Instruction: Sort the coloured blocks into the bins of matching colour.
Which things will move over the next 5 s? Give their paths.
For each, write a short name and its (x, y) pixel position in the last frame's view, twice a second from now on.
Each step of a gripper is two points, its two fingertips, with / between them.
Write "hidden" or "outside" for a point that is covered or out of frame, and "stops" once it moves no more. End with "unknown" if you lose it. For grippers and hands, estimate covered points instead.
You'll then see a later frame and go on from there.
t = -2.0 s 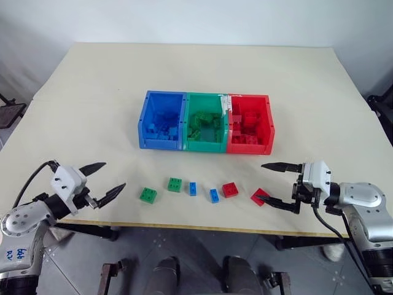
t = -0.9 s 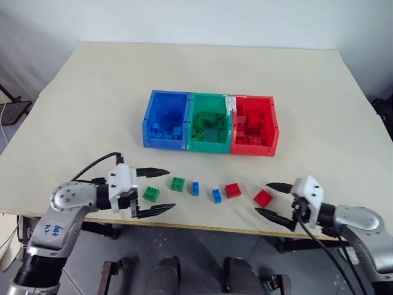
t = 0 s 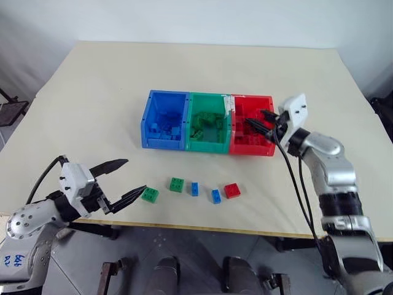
red block: (255, 116) (251, 130) (241, 128) (248, 130) (247, 130) (248, 130) (247, 130) (245, 130) (243, 130) hidden hidden
red block: (232, 191) (233, 191) (226, 189) (234, 182) (245, 138) (253, 118) (252, 119) (250, 119) (248, 119) (243, 116) hidden
small blue block: (216, 196) (217, 197) (211, 196) (215, 197) (214, 197) (215, 197) (214, 197) (212, 194) (201, 179) (166, 124) (163, 120)
small blue block: (195, 189) (195, 189) (189, 190) (194, 189) (192, 189) (193, 190) (192, 190) (192, 190) (190, 190) (186, 191) (187, 191)
green block: (177, 185) (177, 185) (171, 186) (175, 185) (174, 186) (175, 186) (174, 186) (173, 186) (172, 186) (168, 187) (168, 187)
green block: (150, 195) (150, 195) (144, 197) (149, 196) (148, 196) (149, 196) (147, 197) (147, 197) (145, 197) (142, 199) (142, 199)
left gripper: (129, 160)/(147, 186) (150, 171)/(163, 200) (166, 173)/(175, 202) (153, 180)/(164, 210) (147, 169)/(161, 197) (141, 164)/(156, 192) (147, 168)/(160, 196) (136, 181)/(149, 208) (128, 178)/(145, 205) (116, 179)/(138, 202) (126, 176)/(145, 201)
right gripper: (260, 111)/(245, 119) (274, 130)/(261, 154) (260, 167)/(262, 196) (225, 169)/(229, 194) (248, 133)/(239, 148) (263, 114)/(251, 130) (266, 162)/(263, 189) (211, 183)/(215, 210) (201, 171)/(201, 187) (175, 114)/(166, 130) (194, 113)/(184, 138)

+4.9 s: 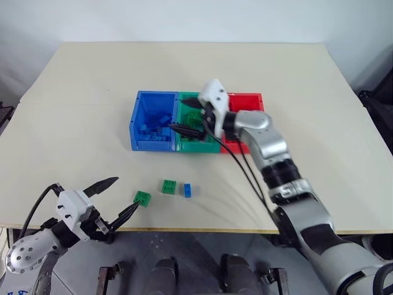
red block: hidden (235, 128) (247, 130) (247, 130) (246, 130) (246, 130) (244, 129) (244, 130) (244, 130) (245, 129) (248, 130)
red block: hidden (239, 116) (252, 118) (251, 118) (251, 118) (251, 118) (248, 117) (249, 118) (249, 118) stops
small blue block: (165, 120) (159, 121) (173, 119) (172, 119) (172, 119) (171, 119) (169, 119) (170, 119) (170, 119) hidden hidden
small blue block: (187, 191) (184, 191) (193, 189) (192, 189) (180, 159) (168, 128) (159, 120) (160, 126) (160, 126) hidden hidden
green block: (169, 187) (165, 188) (175, 185) (176, 187) (175, 188) (174, 189) (172, 191) (173, 191) (173, 191) (184, 166) (204, 125)
left gripper: (119, 178)/(141, 201) (153, 170)/(164, 199) (172, 176)/(176, 207) (194, 181)/(196, 201) (180, 152)/(186, 167) (165, 124)/(176, 133) (148, 102)/(166, 115) (109, 146)/(123, 169) (159, 176)/(156, 205) (187, 156)/(186, 180) (204, 117)/(211, 135)
right gripper: (181, 101)/(168, 125) (248, 162)/(247, 191) (255, 169)/(256, 200) (272, 176)/(268, 208) (277, 165)/(266, 195) (281, 153)/(264, 181) (279, 145)/(260, 172) (260, 159)/(251, 190) (256, 180)/(253, 213) (265, 174)/(255, 205) (281, 155)/(260, 180)

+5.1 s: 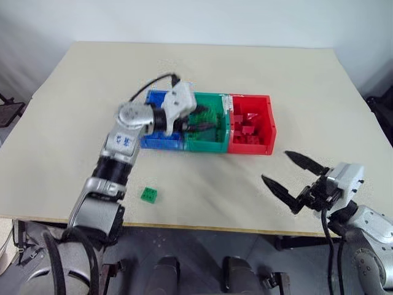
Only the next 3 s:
green block: (208, 117) (203, 124) (205, 126) (205, 126) (204, 126) (208, 126) (208, 126)
green block: (149, 195) (145, 197) (146, 197) (146, 197) (145, 197) (180, 148) (207, 109)
left gripper: (208, 109)/(216, 125) (184, 112)/(197, 135) (103, 156)/(120, 178) (126, 182)/(142, 205) (140, 187)/(158, 200) (176, 140)/(188, 154) (204, 101)/(214, 115)
right gripper: (284, 151)/(261, 175) (279, 152)/(259, 177) (242, 163)/(239, 197) (238, 167)/(239, 200) (235, 167)/(236, 201) (256, 158)/(246, 188) (276, 155)/(257, 180)

